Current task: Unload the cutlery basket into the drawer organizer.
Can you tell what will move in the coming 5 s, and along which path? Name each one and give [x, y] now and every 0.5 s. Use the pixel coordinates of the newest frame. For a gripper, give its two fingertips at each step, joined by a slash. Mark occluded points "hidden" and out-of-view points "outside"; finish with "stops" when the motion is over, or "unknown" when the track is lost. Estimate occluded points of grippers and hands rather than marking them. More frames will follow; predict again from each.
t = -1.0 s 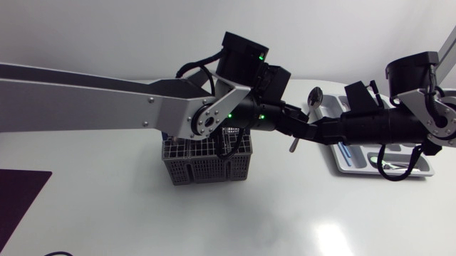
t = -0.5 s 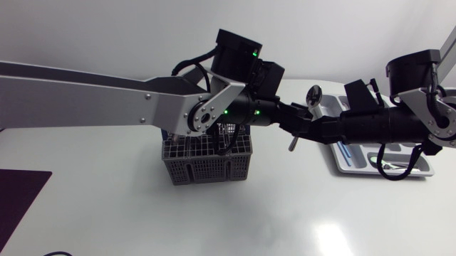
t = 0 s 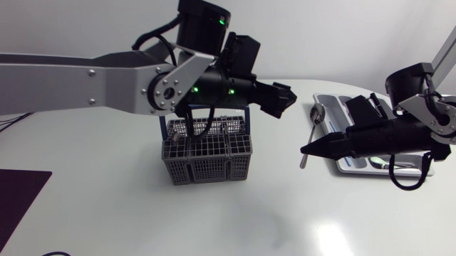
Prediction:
metal spoon: [313, 134] [353, 130] [379, 143] [399, 151] [402, 158] [399, 166] stops
robot's left gripper: [268, 95]/[298, 107] [225, 98]/[250, 115] [189, 109]/[211, 126] [177, 117]/[199, 135] [168, 125]/[190, 144] [161, 128]/[184, 147] [154, 128]/[178, 148] [154, 135]/[177, 155] [148, 137]/[172, 155] [148, 140]/[171, 159] [146, 138]/[168, 156]
robot's right gripper: [300, 152]/[300, 152] [342, 148]/[342, 148] [374, 161]/[374, 161] [396, 161]/[396, 161] [407, 167]/[407, 165] [409, 168]/[410, 156] [384, 157]/[389, 136] [321, 153]/[329, 131] [262, 156]/[275, 131] [225, 151]/[244, 128] [205, 149]/[225, 128]

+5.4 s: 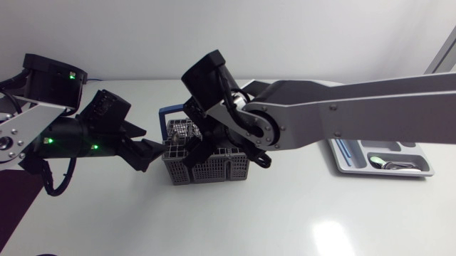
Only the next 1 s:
robot's right gripper: [197, 145]/[214, 127] [192, 140]/[207, 126] [193, 137]/[202, 128]

